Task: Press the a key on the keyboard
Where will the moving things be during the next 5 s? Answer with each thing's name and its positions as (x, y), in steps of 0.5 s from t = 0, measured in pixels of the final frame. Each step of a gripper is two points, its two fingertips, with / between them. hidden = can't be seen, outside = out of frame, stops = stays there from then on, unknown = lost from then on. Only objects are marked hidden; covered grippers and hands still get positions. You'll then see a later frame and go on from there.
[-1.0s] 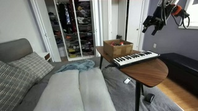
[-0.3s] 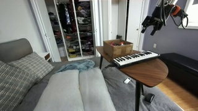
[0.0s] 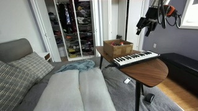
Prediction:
gripper: (146, 36)/(138, 35) (143, 43)/(136, 43) (141, 51)/(138, 51) (139, 56)/(139, 56) (137, 58)/(137, 58) (135, 59)/(135, 59) (135, 59)/(135, 59) (135, 55)/(135, 55) (137, 49)/(134, 49) (142, 43)/(134, 44) (144, 39)/(136, 40)

